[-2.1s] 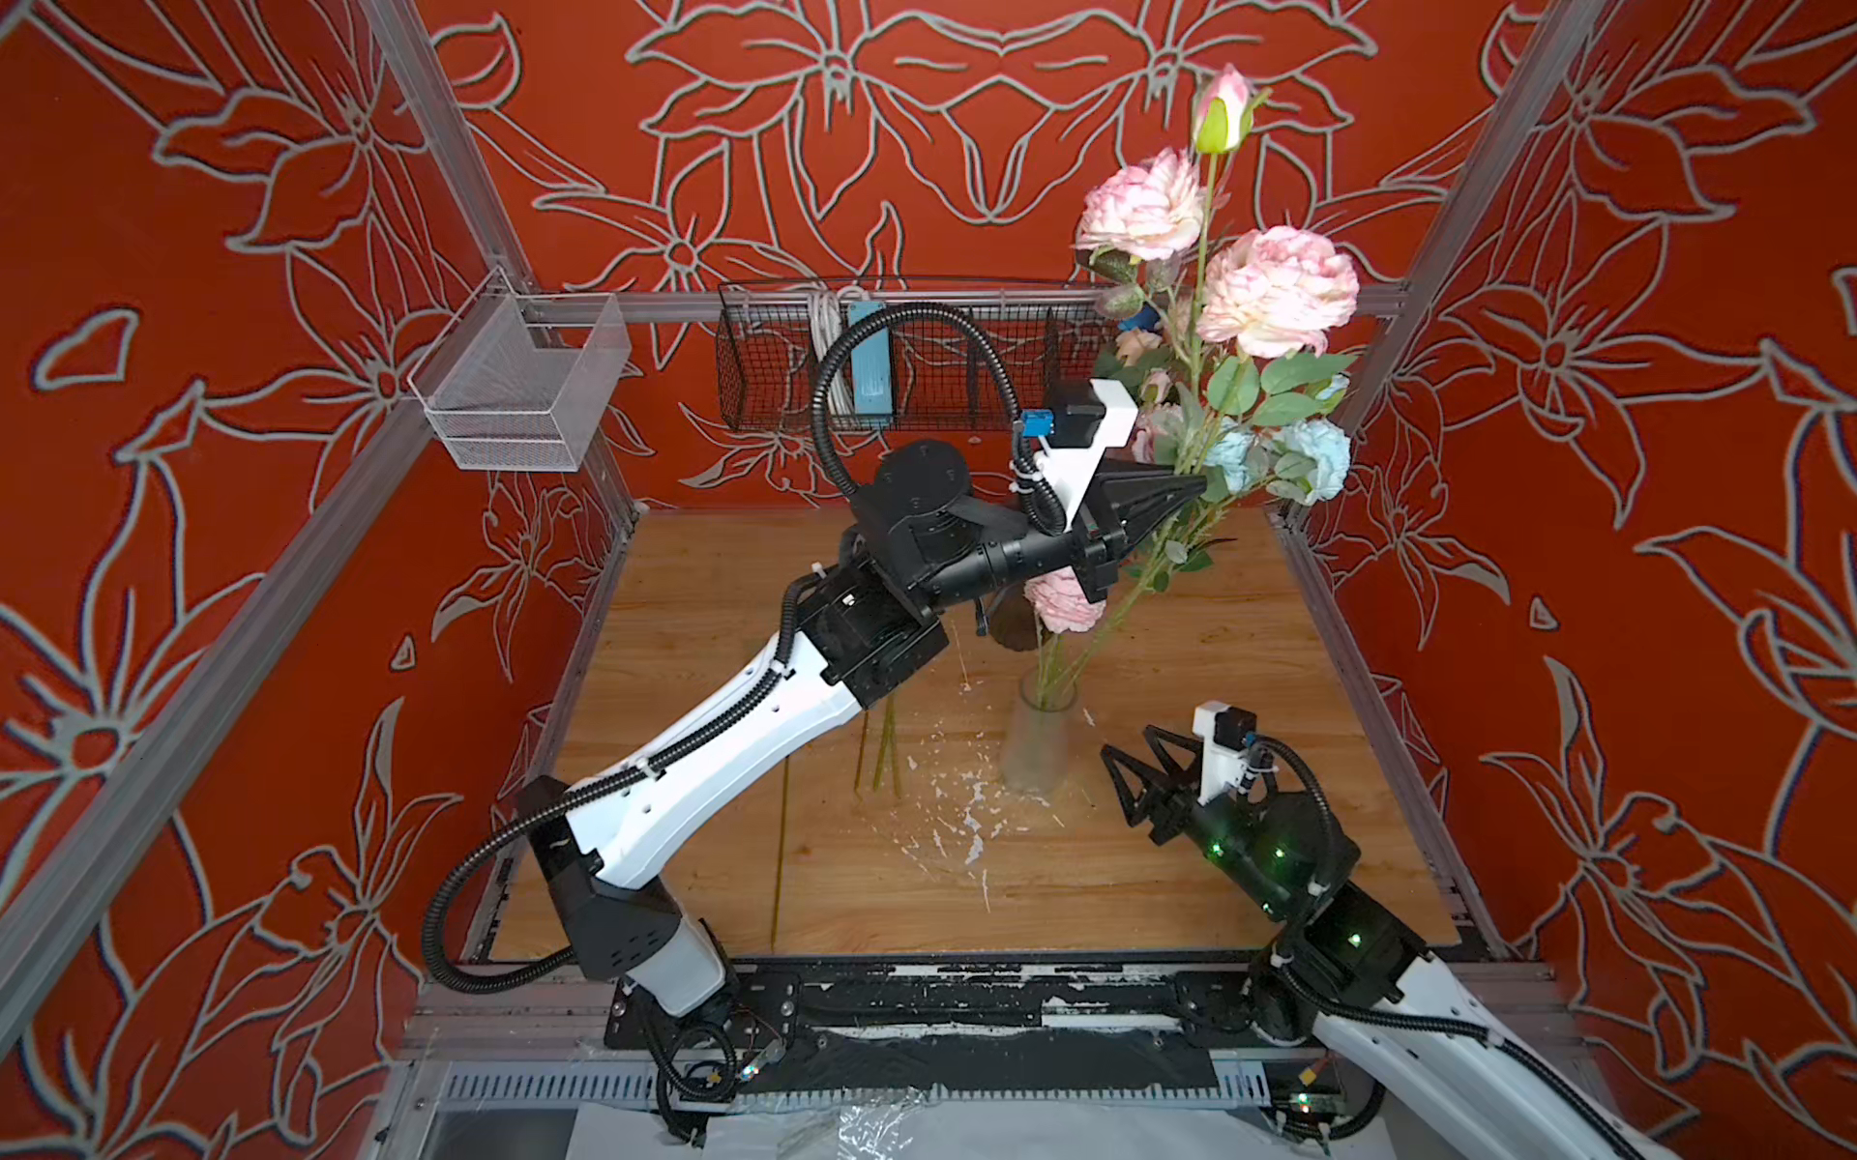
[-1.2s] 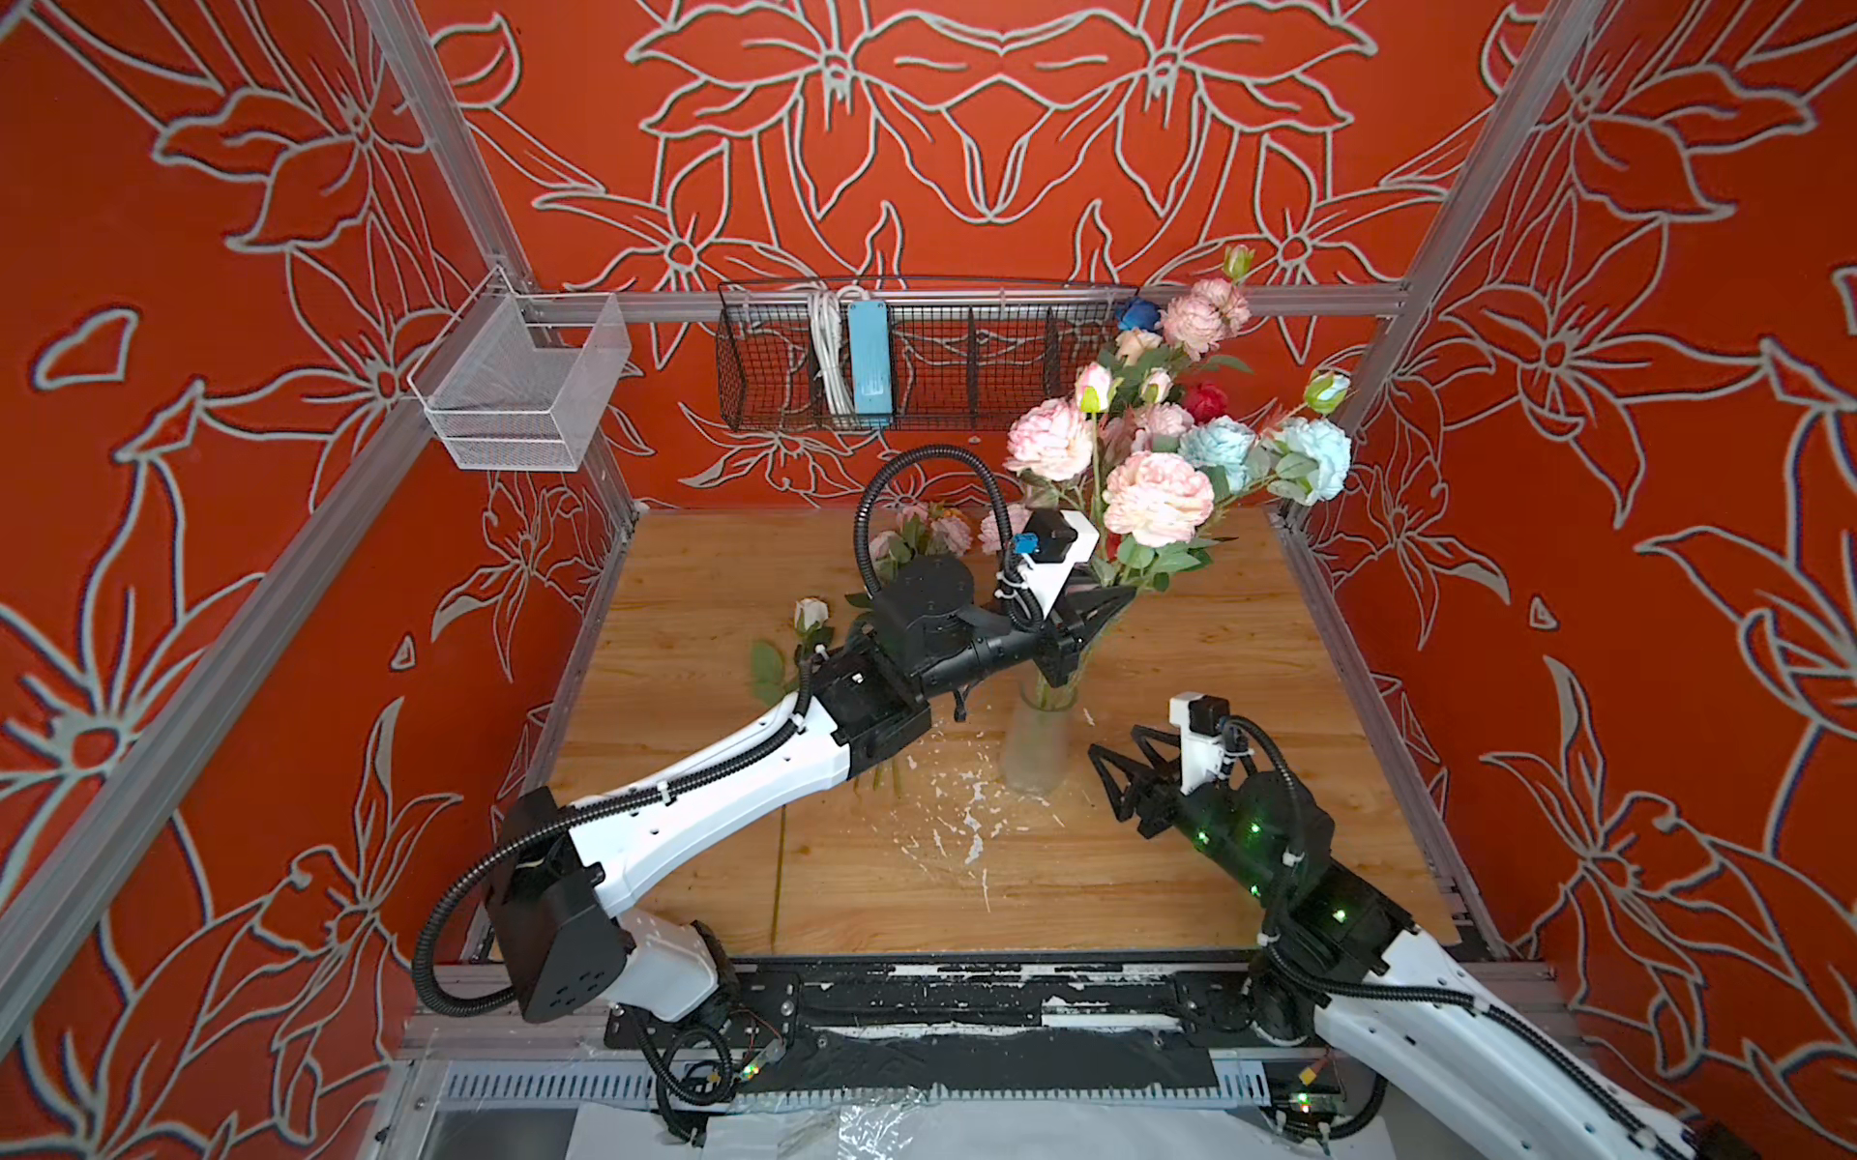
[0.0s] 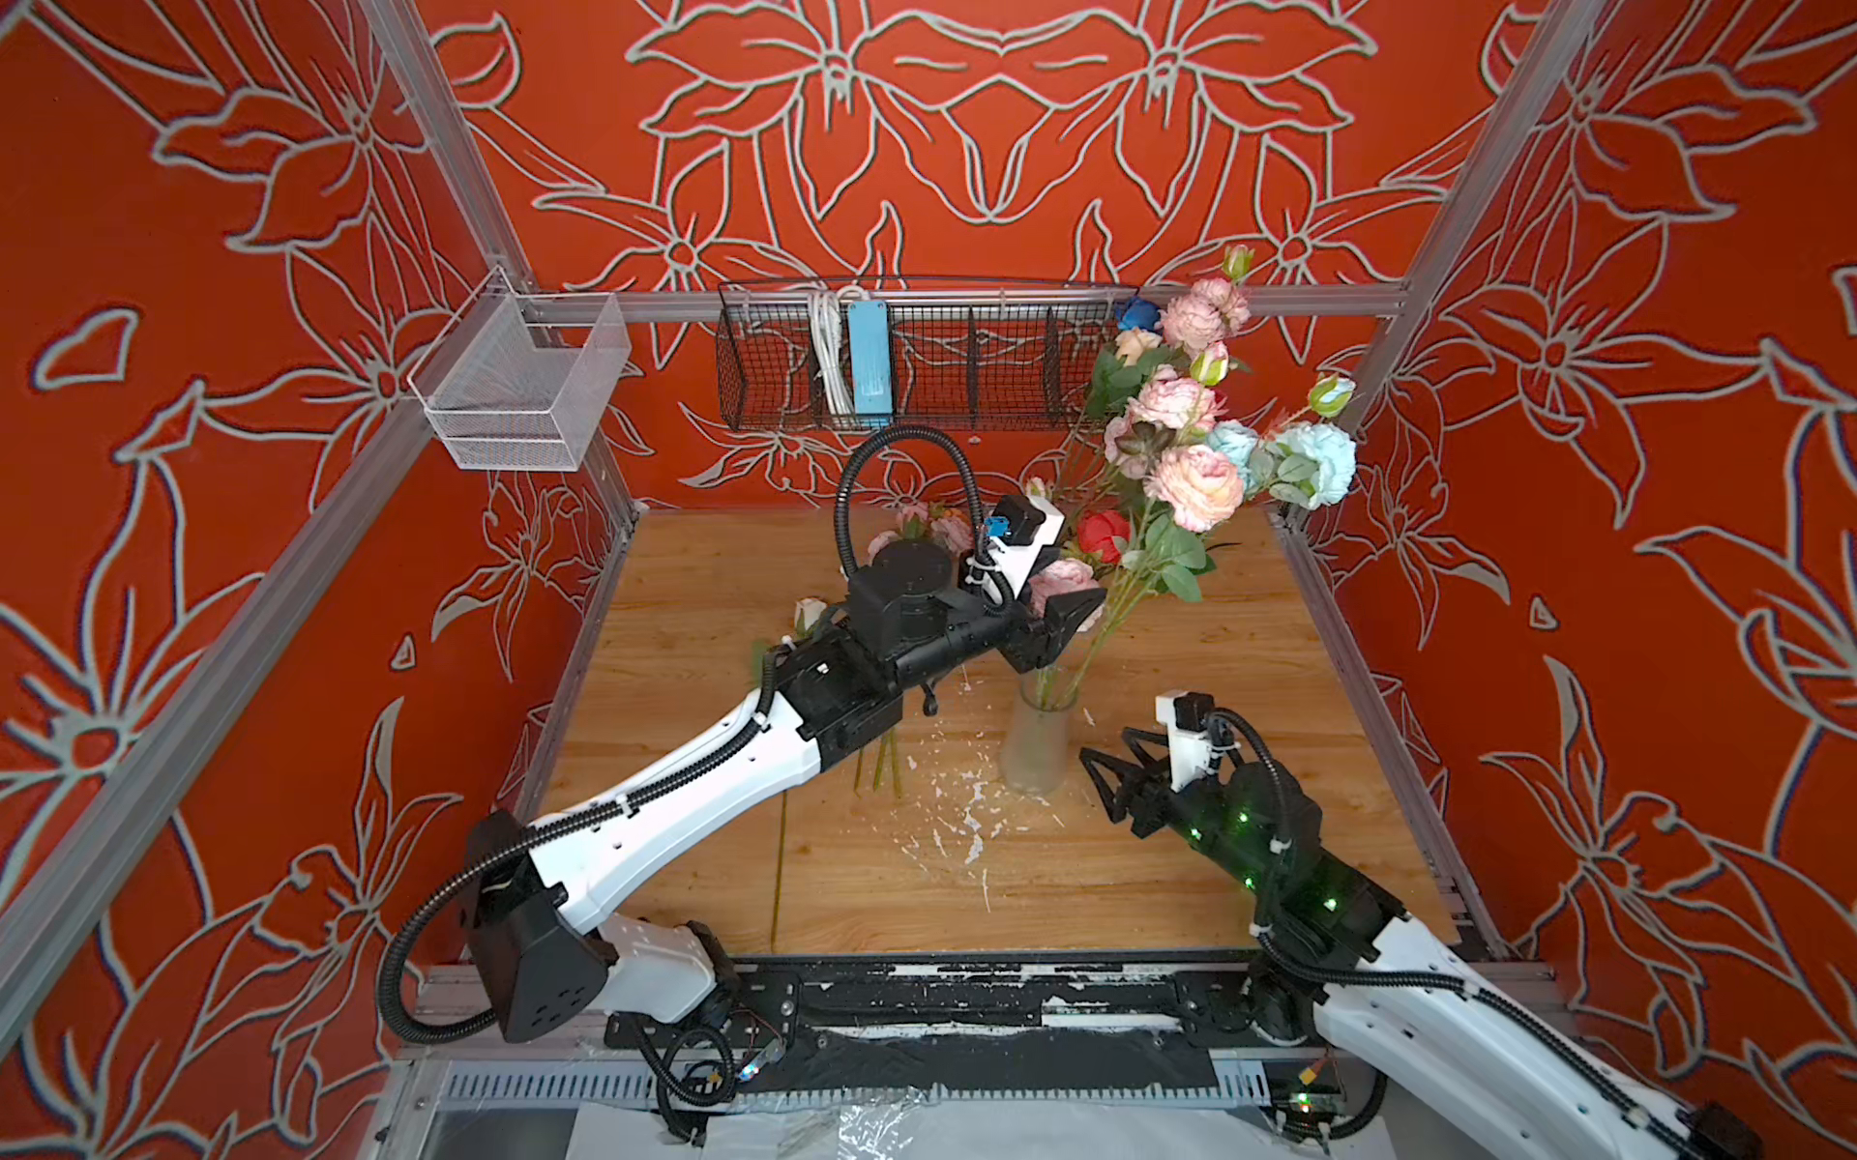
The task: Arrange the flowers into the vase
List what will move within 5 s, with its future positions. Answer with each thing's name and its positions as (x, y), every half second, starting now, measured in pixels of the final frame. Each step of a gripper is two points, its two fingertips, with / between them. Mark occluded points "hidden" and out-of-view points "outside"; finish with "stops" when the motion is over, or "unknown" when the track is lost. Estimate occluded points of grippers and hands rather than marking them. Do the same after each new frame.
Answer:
white rose: (789, 725) (789, 725) (789, 725) (789, 725) (812, 722) (812, 722) (817, 717) (827, 695) (835, 640) (854, 539) (936, 444)
robot's left gripper: (1063, 555)/(1105, 596) (887, 549)/(946, 561) (753, 674)/(794, 651) (780, 737)/(813, 720) (808, 713)/(816, 710) (802, 697)/(824, 688) (811, 707)/(823, 703) (816, 700)/(818, 699) (827, 639)/(829, 638) (844, 553)/(846, 553) (975, 439)/(978, 440)
robot's right gripper: (1082, 754)/(1121, 735) (1087, 749)/(1127, 731) (1118, 729)/(1163, 719) (1122, 728)/(1168, 721) (1123, 728)/(1168, 722) (1123, 728)/(1168, 723) (1127, 725)/(1173, 721) (1132, 725)/(1178, 722) (1113, 742)/(1153, 725) (1119, 737)/(1160, 724) (1141, 730)/(1185, 722)

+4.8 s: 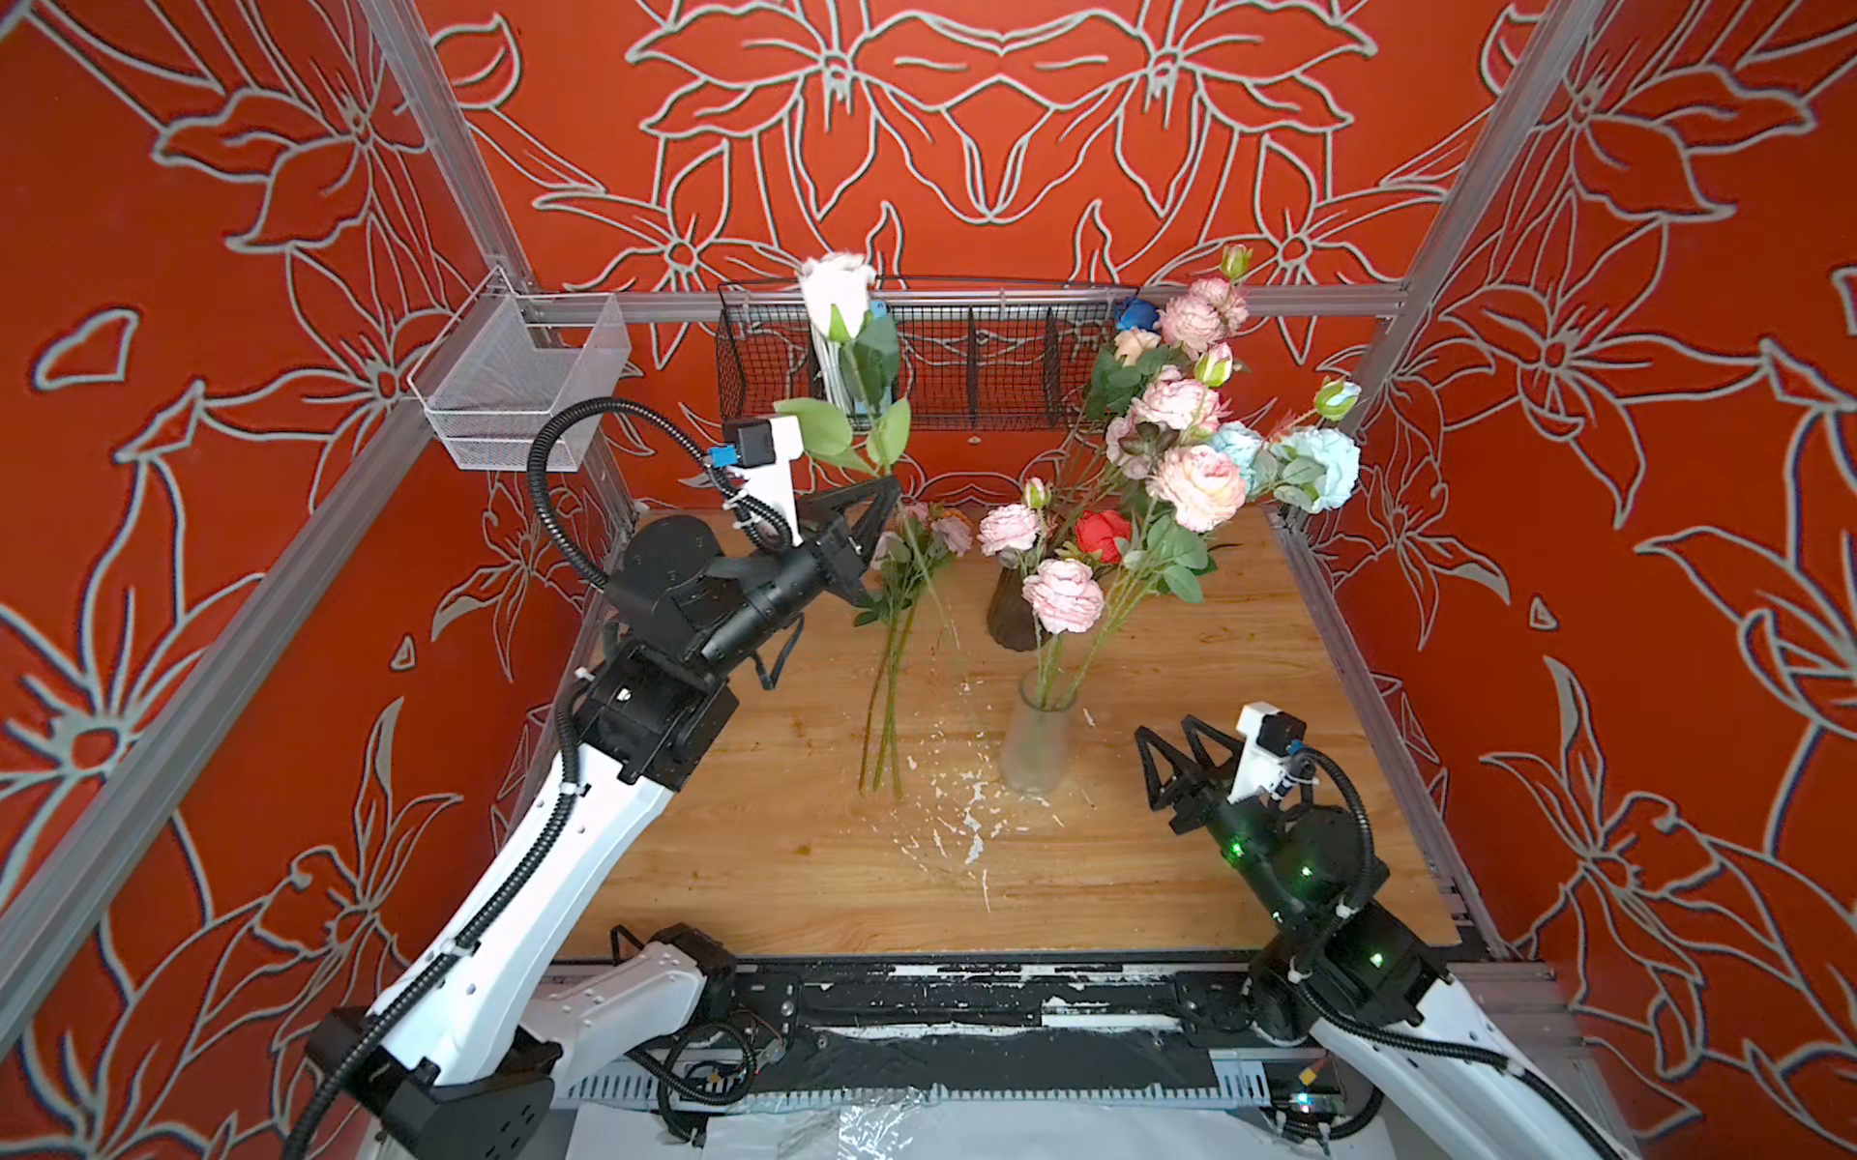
white rose: (876, 470) (1024, 406) (1043, 466) (1059, 513) (1067, 546) (1070, 577) stops
robot's left gripper: (896, 485)/(897, 485) (1028, 425)/(1030, 427) (1041, 470)/(1043, 471) (1059, 523)/(1061, 525) (1042, 574)/(1044, 575) (961, 576)/(1037, 622) (834, 584)/(918, 598) (841, 621)/(867, 615) (885, 615)/(900, 614) (888, 639)/(900, 640) (895, 648)/(898, 648)

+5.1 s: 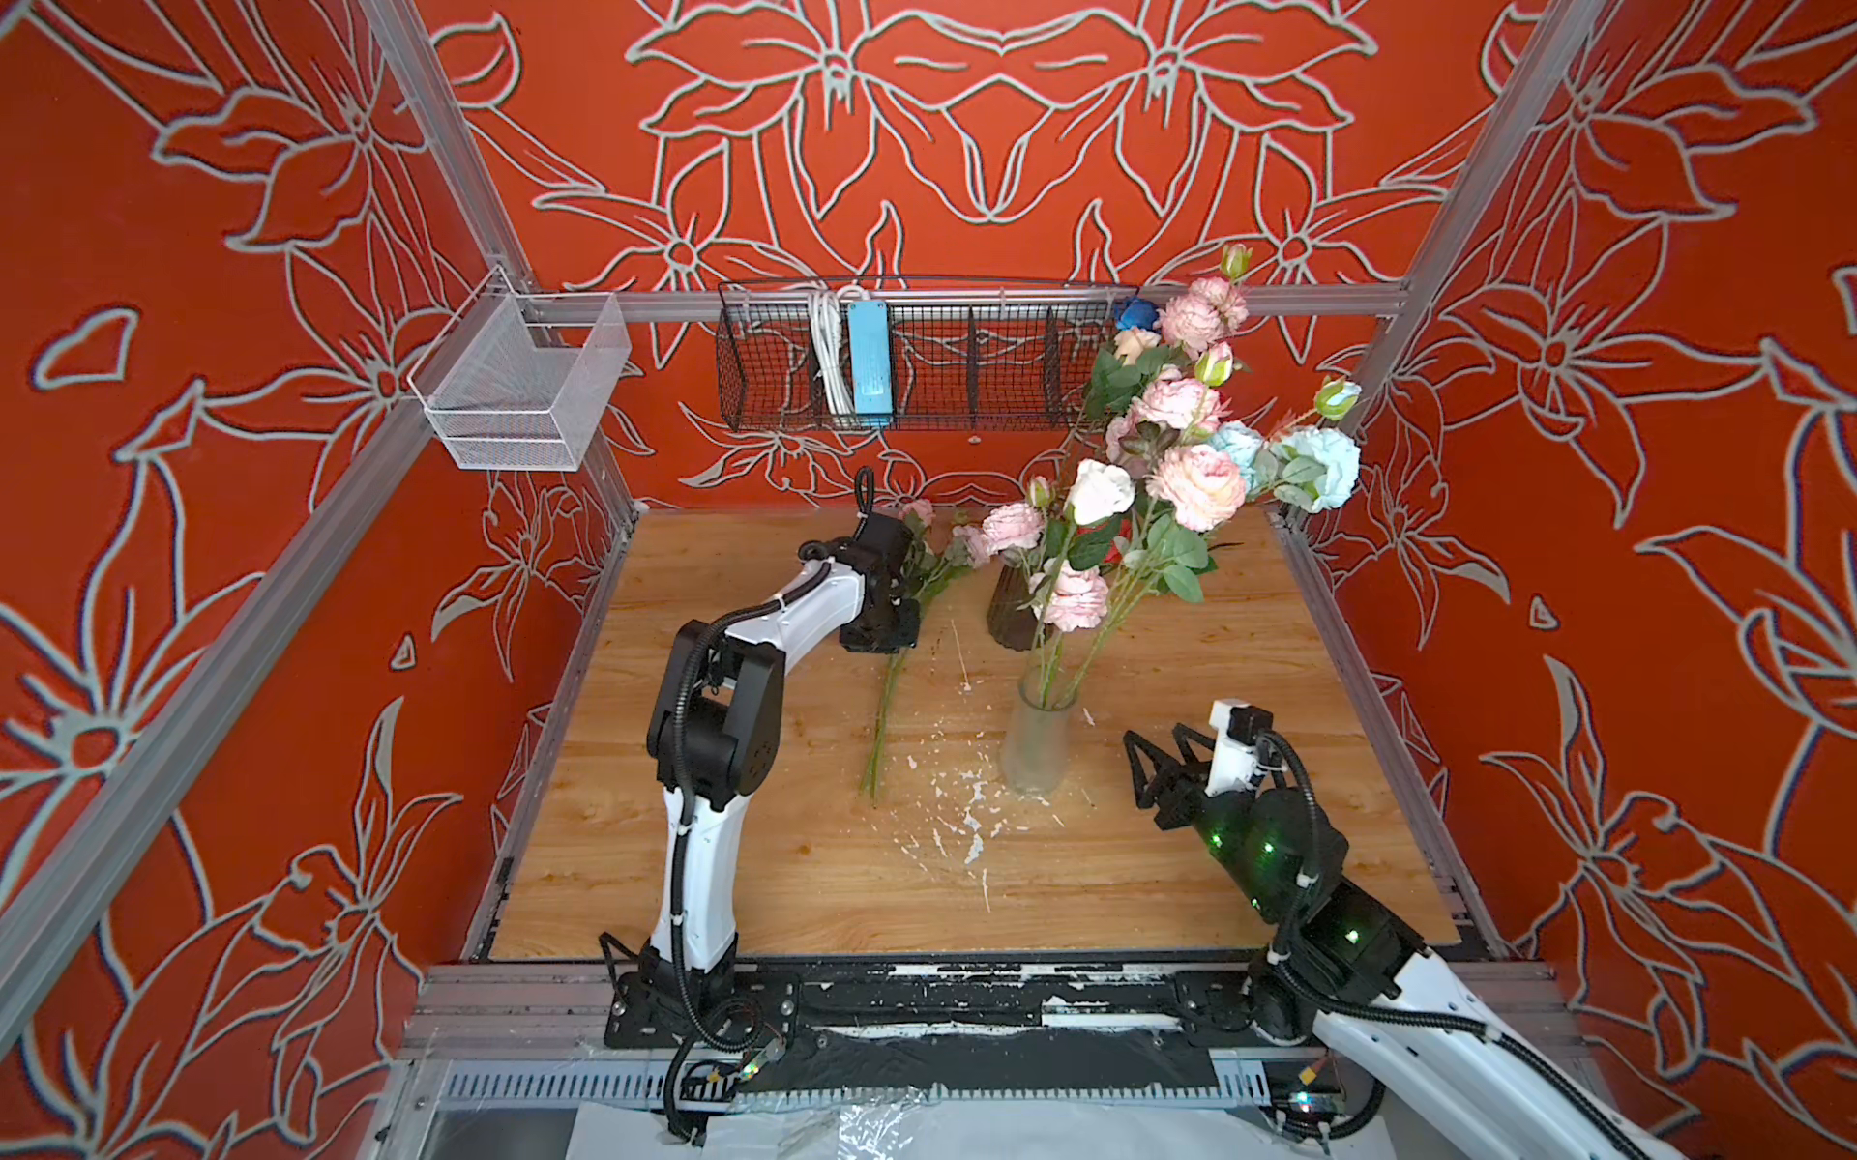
pink rose: (897, 626) (894, 641) (894, 641) (895, 627) (896, 614) (901, 592) (924, 536) (948, 480) (975, 442) (1021, 476) (1067, 509)
robot's left gripper: (895, 646)/(897, 646) (888, 659)/(903, 659) (888, 661)/(897, 661) (883, 674)/(892, 674) (889, 678)/(891, 678) (882, 641)/(884, 641) (865, 649)/(867, 649) (910, 597)/(911, 598) (1046, 560)/(1048, 562) (1075, 565)/(1077, 567) (1071, 578)/(1073, 580)
robot's right gripper: (1128, 734)/(1174, 729) (1129, 734)/(1174, 729) (1129, 734)/(1174, 729) (1129, 734)/(1174, 729) (1128, 734)/(1174, 729) (1127, 735)/(1173, 730) (1132, 734)/(1177, 729) (1156, 723)/(1200, 724) (1170, 733)/(1216, 737) stops

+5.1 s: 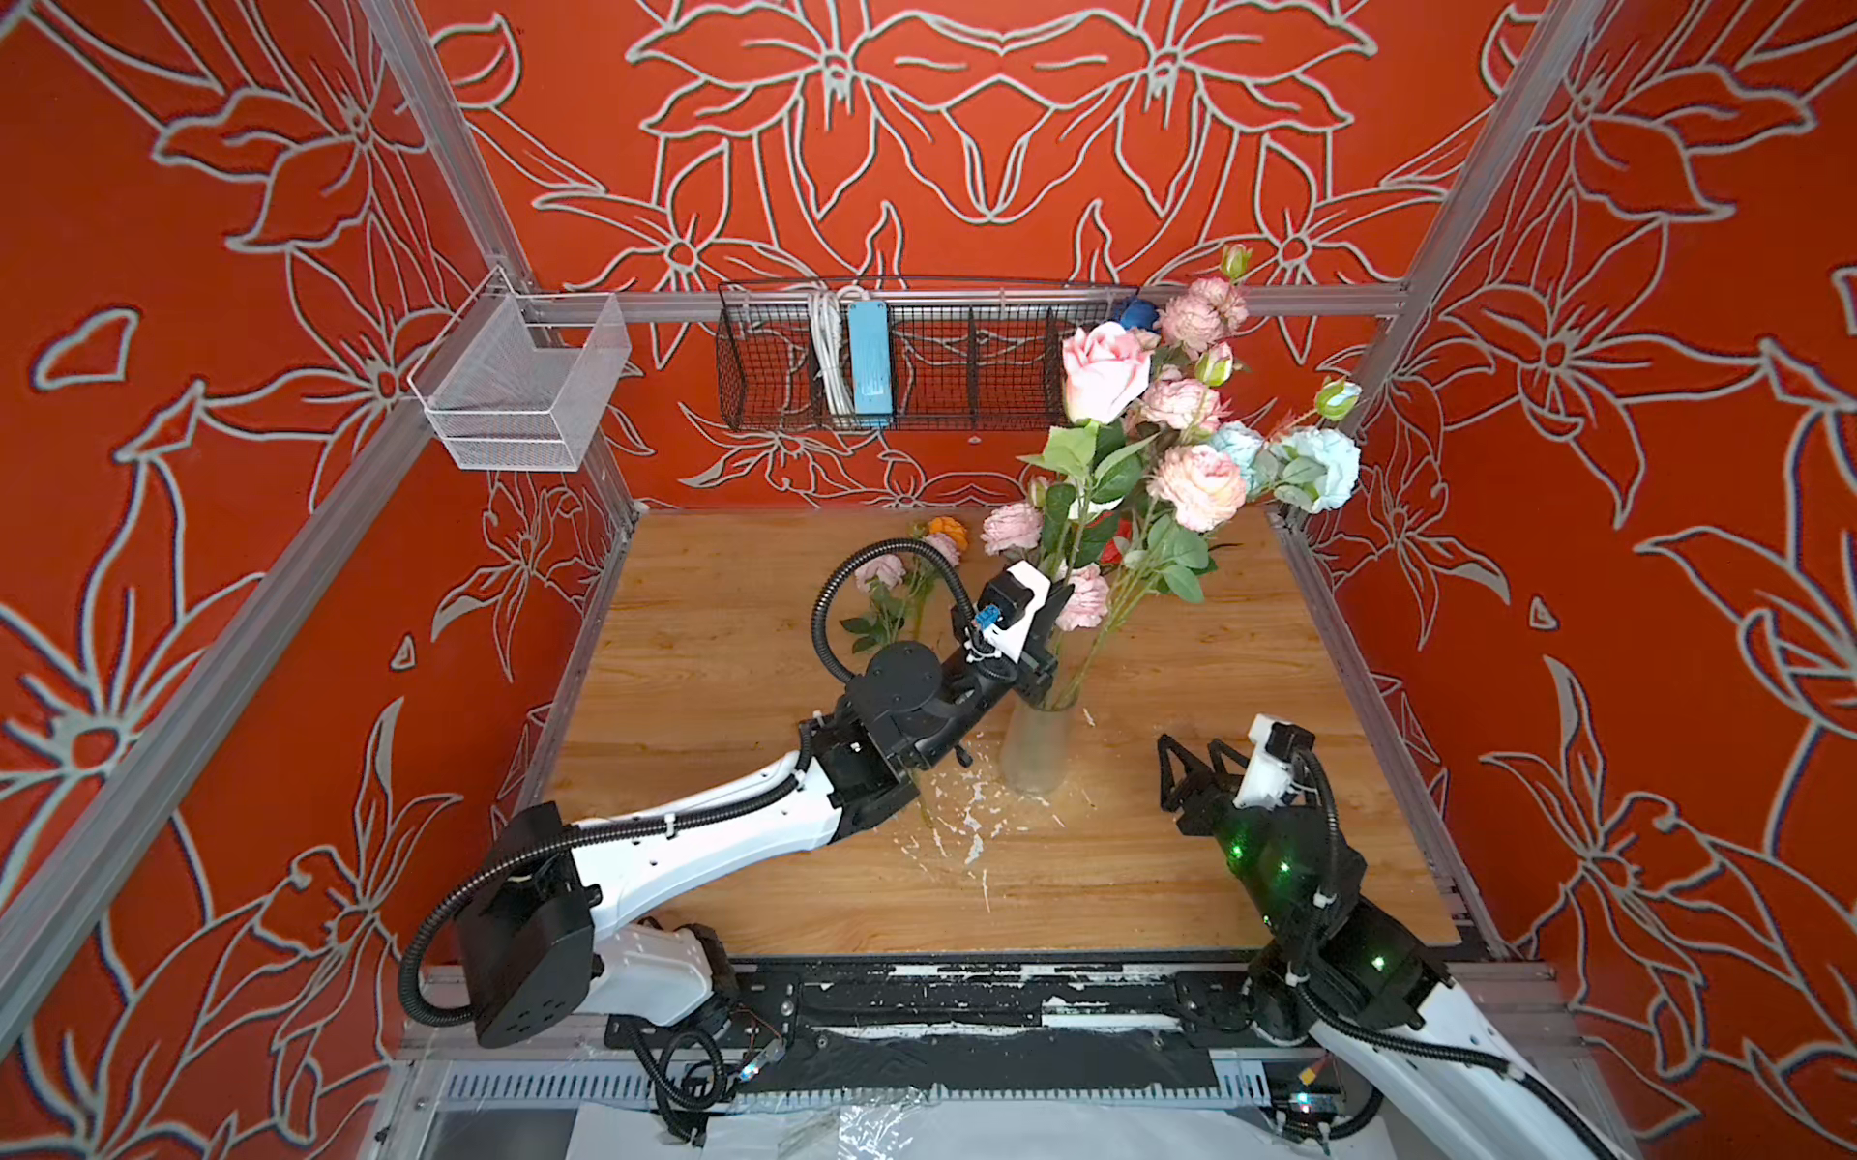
pink rose: (1077, 516) (1091, 568) (1106, 619) stops
orange-yellow rose: (917, 635) (917, 635) (917, 635) (917, 635) (917, 635) (917, 623) (917, 609) (917, 594) (993, 553) (1070, 511) (1146, 470)
pale pink peony stem: (905, 638) (905, 638) (905, 638) (905, 638) (905, 638) (885, 647) (861, 659) (836, 670) stops
robot's left gripper: (1071, 587)/(1073, 588) (1075, 625)/(1087, 636) (1019, 633)/(1059, 668) (842, 634)/(893, 630) (887, 660)/(920, 658) (903, 666)/(924, 667) (898, 666)/(900, 666) (913, 635)/(915, 634) (883, 618)/(885, 618) (958, 584)/(961, 586) (1072, 580)/(1074, 582)

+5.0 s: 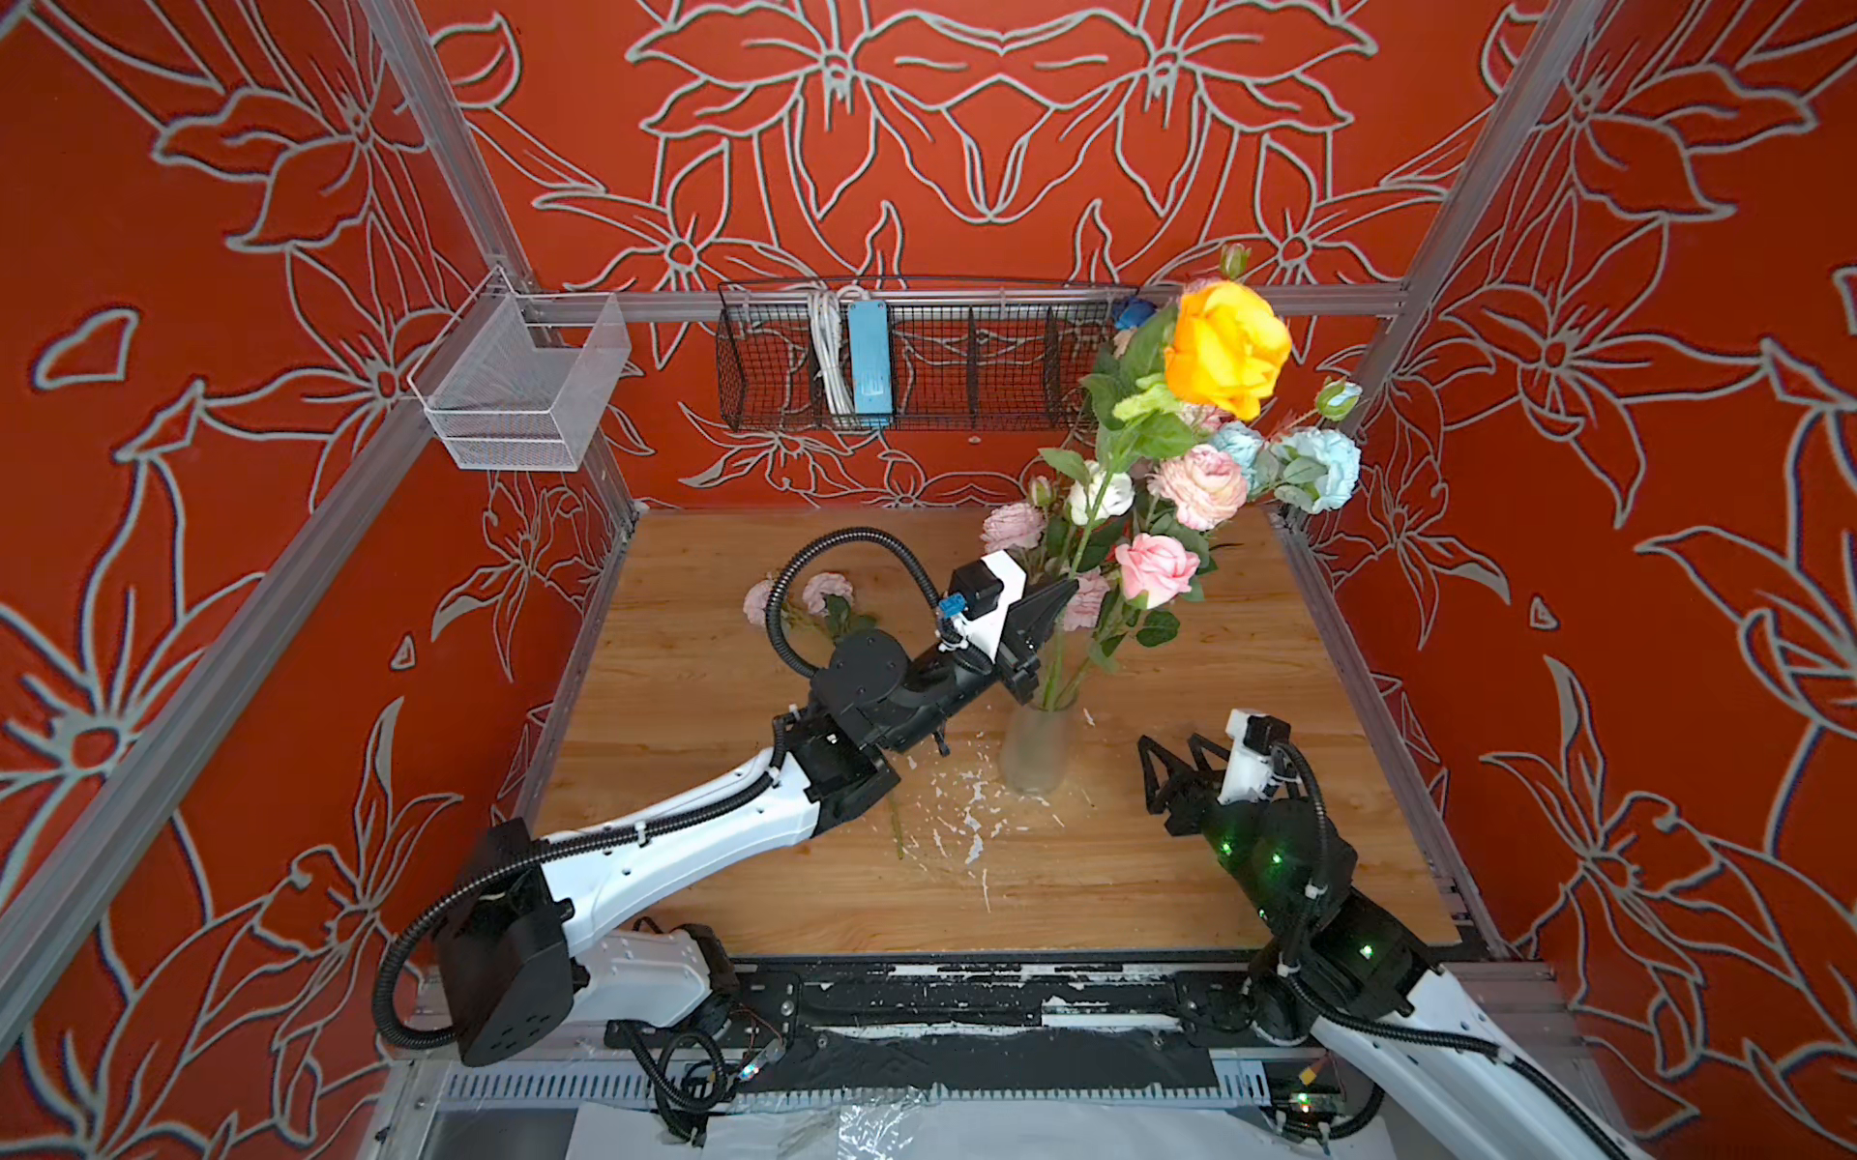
orange-yellow rose: (1146, 470) (1133, 495) (1113, 551) (1047, 642) (1002, 639) (992, 639) (981, 641) (975, 657) (969, 670) stops
pale pink peony stem: (836, 670) (836, 670) (836, 670) (836, 670) (836, 670) (836, 670) (836, 670) (836, 670) (835, 670) (826, 657) (781, 581)
robot's left gripper: (1072, 580)/(1074, 582) (1069, 583)/(1072, 585) (1043, 597)/(1073, 624) (1009, 593)/(1052, 628) (940, 599)/(1000, 632) (924, 624)/(984, 664) (799, 677)/(853, 663) (807, 708)/(857, 684) (860, 692)/(882, 683) (854, 680)/(857, 678) (828, 645)/(832, 645)
robot's right gripper: (1143, 739)/(1190, 738) (1143, 739)/(1190, 738) (1141, 740)/(1188, 739) (1141, 740)/(1188, 739) (1140, 741)/(1188, 740) (1140, 741)/(1187, 740) (1124, 751)/(1163, 738) (1110, 756)/(1150, 742) (1123, 750)/(1166, 741) stops

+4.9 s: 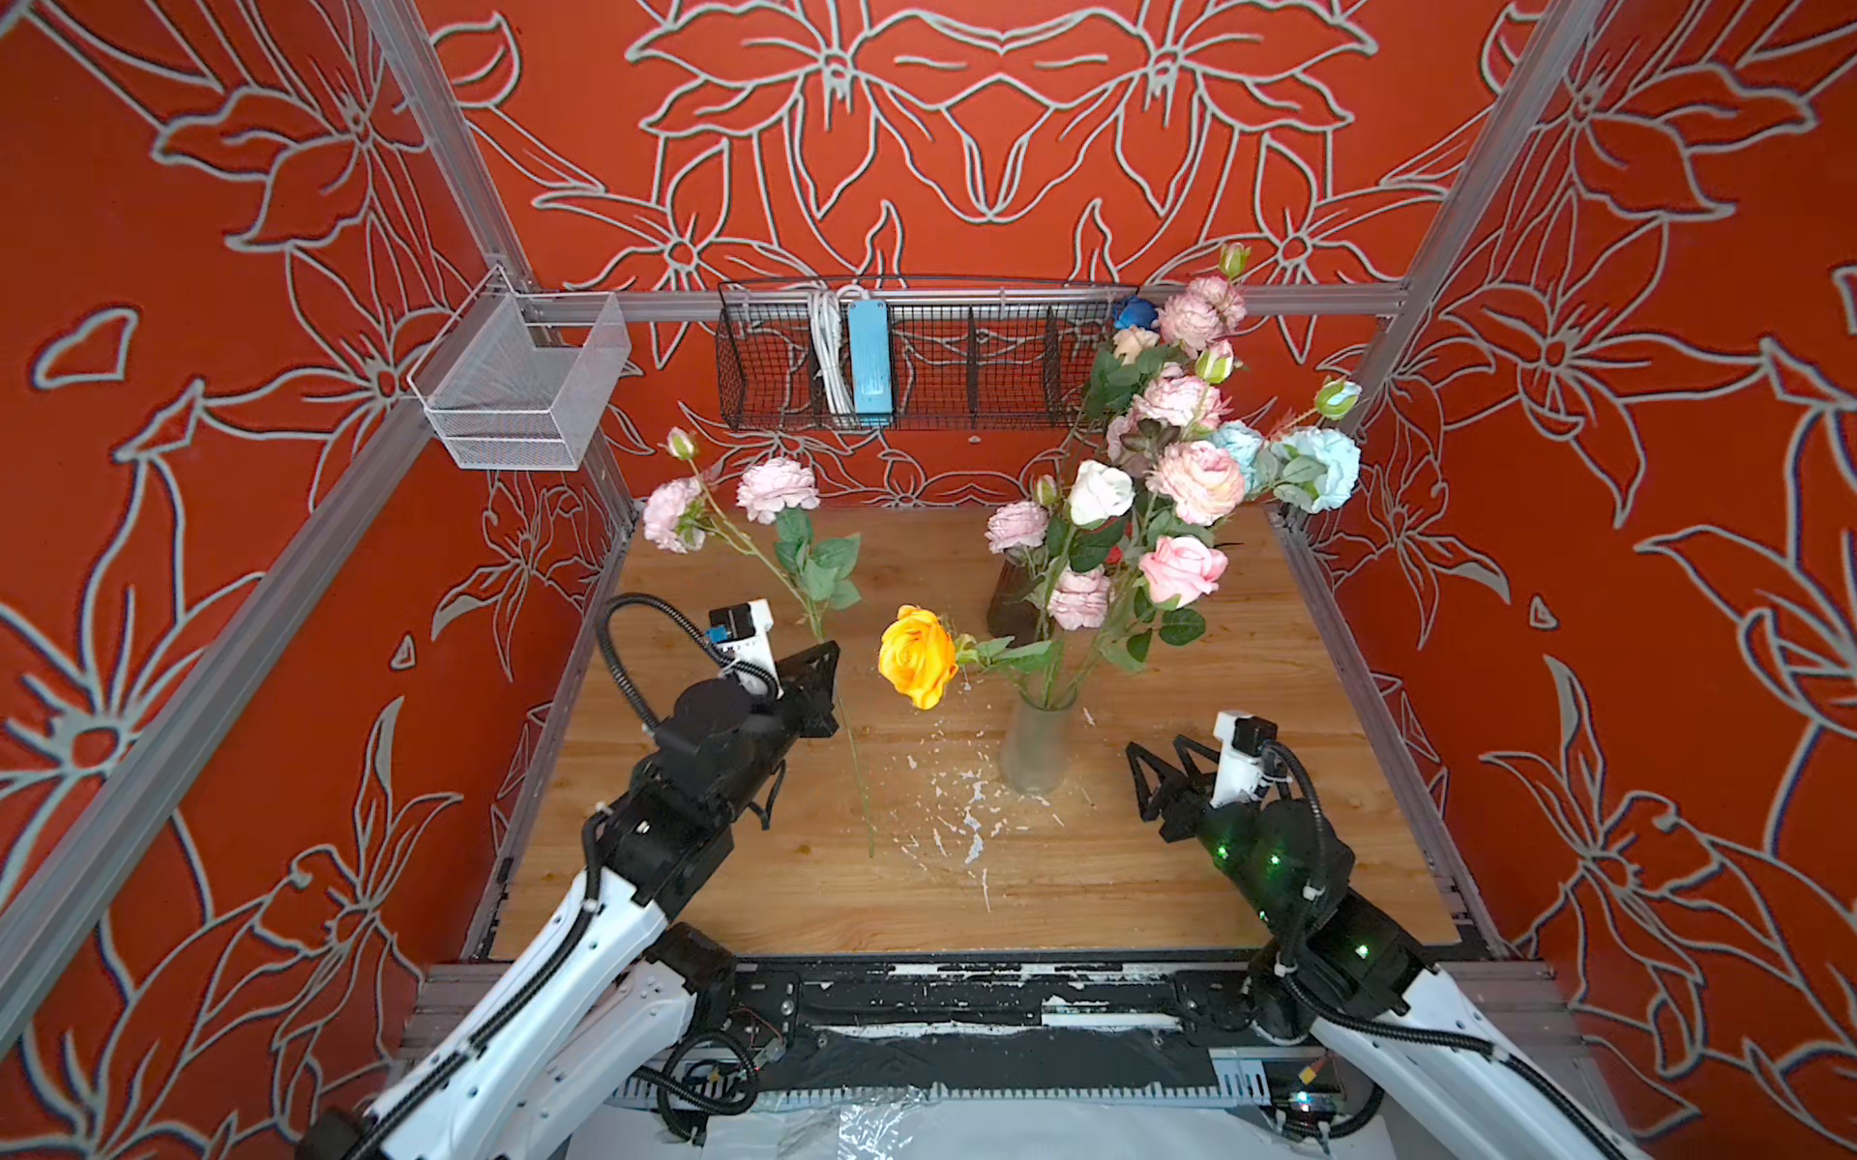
orange-yellow rose: (969, 673) (978, 673) (1006, 677) (996, 689) (978, 681) (970, 674) (972, 676) (970, 672) (965, 657) stops
pale pink peony stem: (783, 592) (818, 514) (986, 446) (973, 439) (940, 490) (1053, 522) (1161, 510) (1074, 467) (1064, 499) (1052, 555) (1058, 608)
robot's left gripper: (832, 648)/(836, 647) (848, 620)/(852, 622) (1003, 602)/(1008, 607) (986, 591)/(991, 596) (932, 653)/(937, 657) (1066, 693)/(1070, 698) (1180, 623)/(1185, 627) (1093, 534)/(1098, 537) (1095, 553)/(1099, 556) (1076, 565)/(1105, 581) (1033, 559)/(1121, 607)

